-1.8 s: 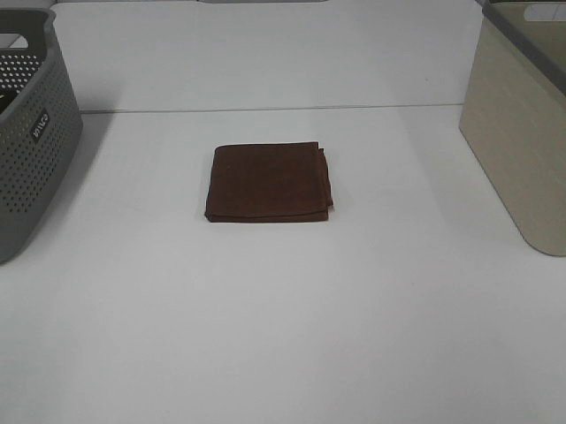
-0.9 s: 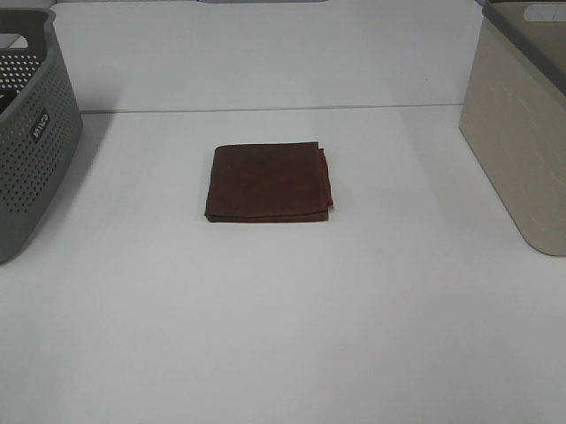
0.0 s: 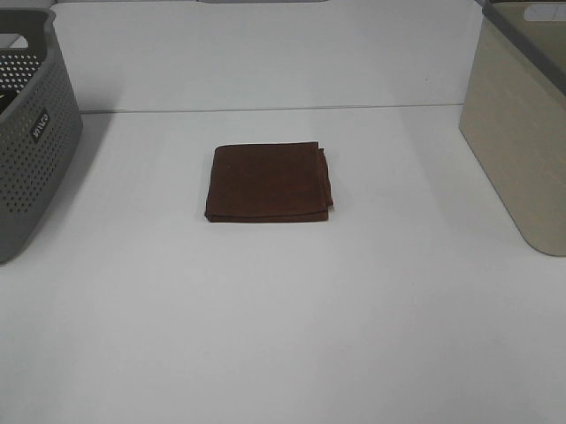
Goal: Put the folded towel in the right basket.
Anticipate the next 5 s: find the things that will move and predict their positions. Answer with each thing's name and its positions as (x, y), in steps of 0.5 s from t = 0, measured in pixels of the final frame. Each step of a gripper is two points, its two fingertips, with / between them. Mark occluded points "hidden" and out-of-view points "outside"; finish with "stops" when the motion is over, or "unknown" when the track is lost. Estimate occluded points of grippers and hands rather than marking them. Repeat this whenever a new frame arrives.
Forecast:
black robot gripper: outside outside outside outside outside outside outside (377, 70)/(419, 71) (318, 149)/(356, 160) (301, 168)/(336, 180) (295, 177)/(330, 189)

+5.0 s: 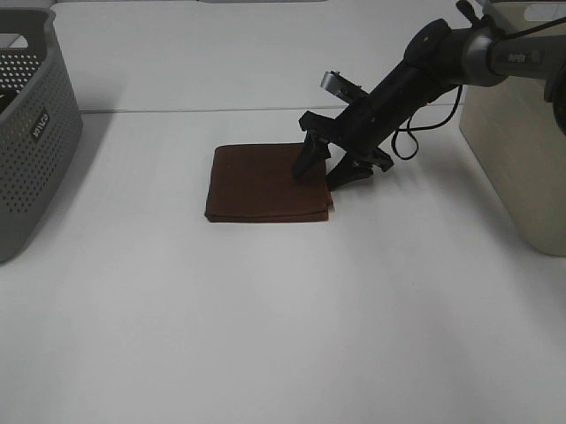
folded brown towel: (269, 182) (273, 174) (297, 120) (373, 27) (488, 9) (550, 25) hidden hidden hidden hidden hidden
black robot gripper: (295, 177)/(330, 189) (303, 164)/(320, 169) (323, 100)/(330, 100) (350, 6)/(357, 6) outside outside outside outside outside outside outside

